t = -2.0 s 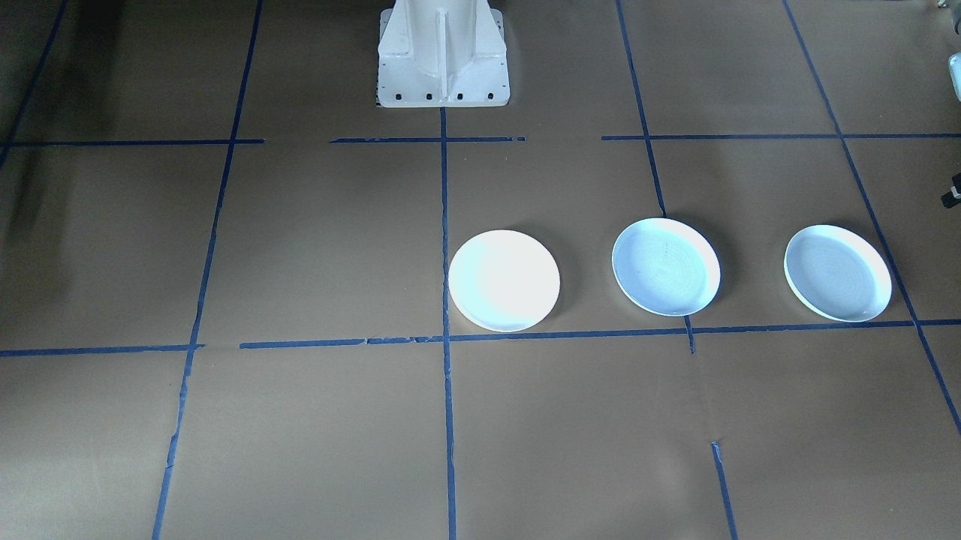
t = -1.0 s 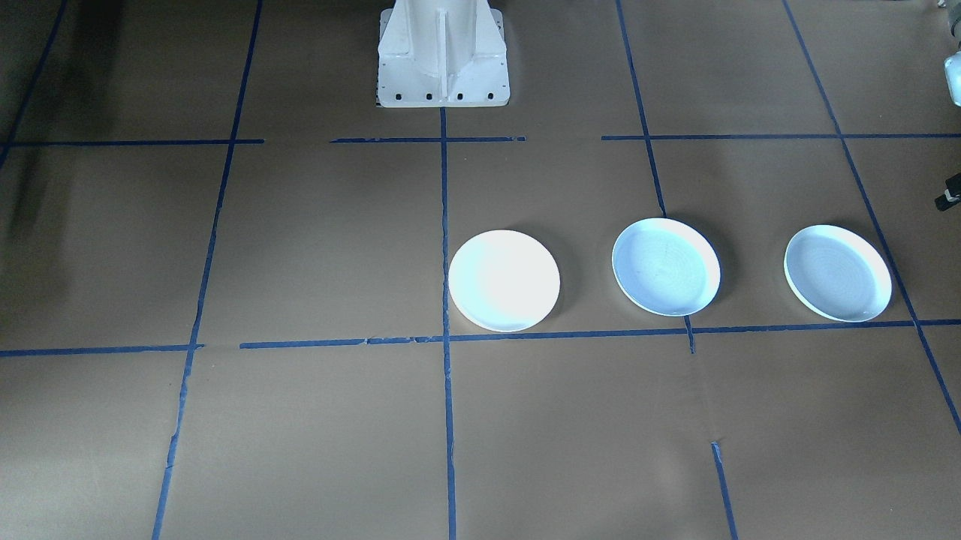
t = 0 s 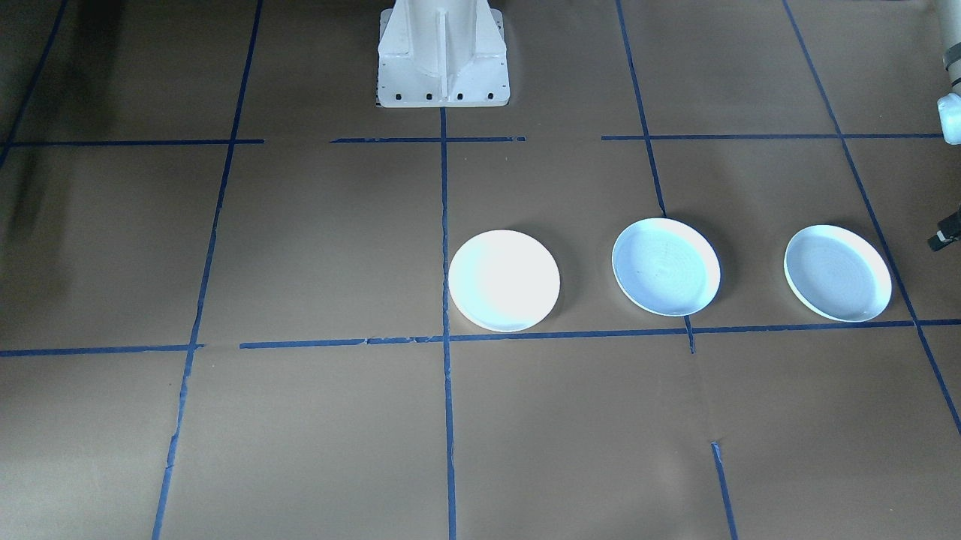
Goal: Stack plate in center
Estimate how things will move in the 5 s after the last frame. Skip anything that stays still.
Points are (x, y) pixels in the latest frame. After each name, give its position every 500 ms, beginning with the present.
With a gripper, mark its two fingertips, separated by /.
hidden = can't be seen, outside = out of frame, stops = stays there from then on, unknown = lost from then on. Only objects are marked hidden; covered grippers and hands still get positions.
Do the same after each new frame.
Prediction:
light blue plate: (838, 273) (838, 273) (838, 273) (838, 273) (838, 273) (829, 270) (811, 264) (793, 258) (754, 253) (690, 253) (682, 256)
black gripper: (931, 245)/(956, 251) (889, 260)/(916, 265) (848, 276)/(877, 279) (852, 269)/(880, 272) (860, 267)/(877, 268) (858, 262)/(869, 262) (845, 255)/(854, 256) (831, 248)/(840, 249) (795, 243)/(804, 245) (731, 243)/(740, 245) (723, 246)/(732, 247)

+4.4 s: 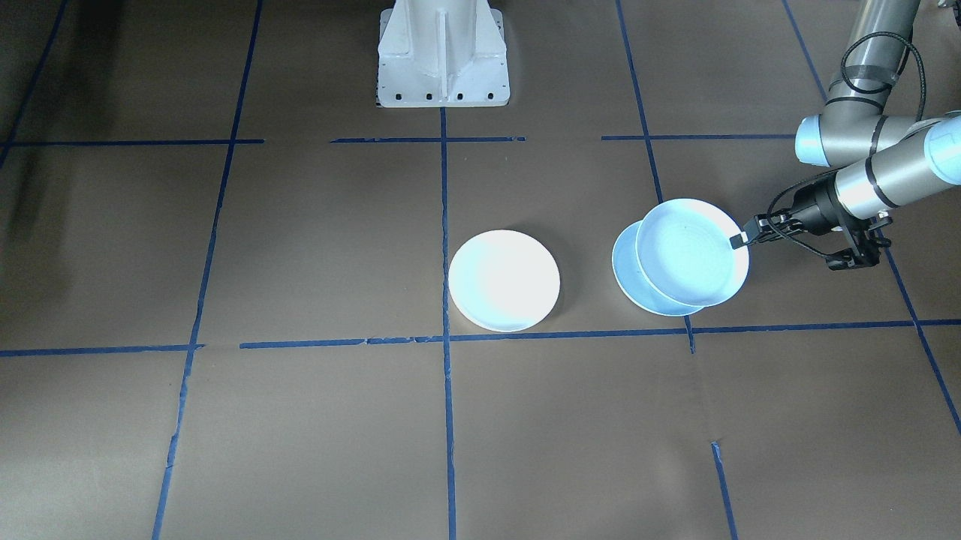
light blue plate: (692, 252) (684, 255) (675, 258) (669, 261) (671, 259) (669, 260) stops
black gripper: (733, 243)/(742, 245) (724, 245)/(733, 247) (716, 247)/(725, 249) (709, 249)/(718, 250) (711, 247)/(720, 249) (692, 250)/(706, 253) (664, 255)/(686, 258) (630, 260)/(657, 262) (567, 260)/(592, 261) (554, 265)/(572, 265) (540, 270)/(552, 269)

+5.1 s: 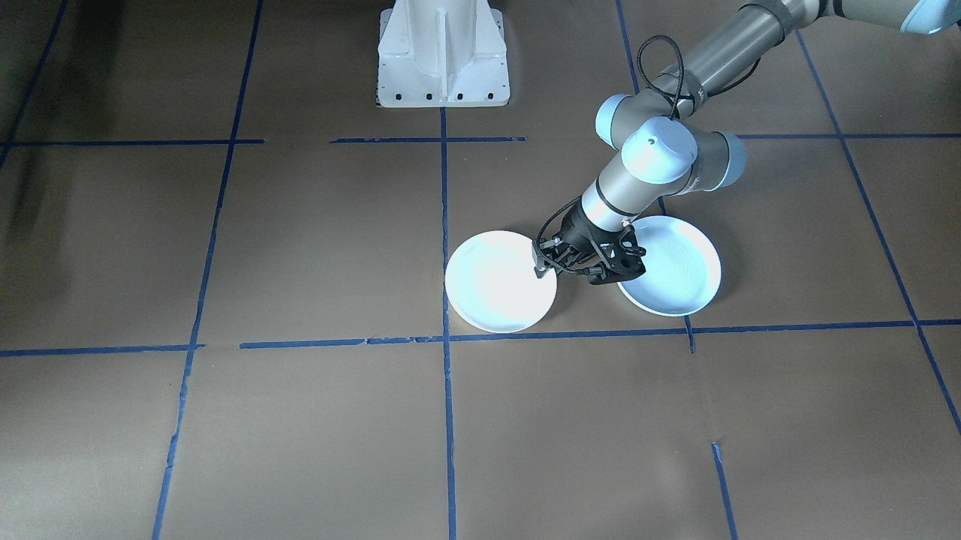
white plate: (502, 282) (520, 275) (539, 269) (587, 269) (645, 273) (679, 271) (682, 263) (678, 261) (667, 264) stops
black gripper: (538, 272)/(548, 270) (563, 264)/(573, 262) (589, 256)/(597, 254) (639, 256)/(646, 256) (697, 260)/(704, 261) (729, 260)/(736, 261) (729, 254)/(737, 255) (728, 252)/(739, 254) (727, 255)/(744, 258) (762, 257)/(789, 261) (784, 258)/(818, 262)

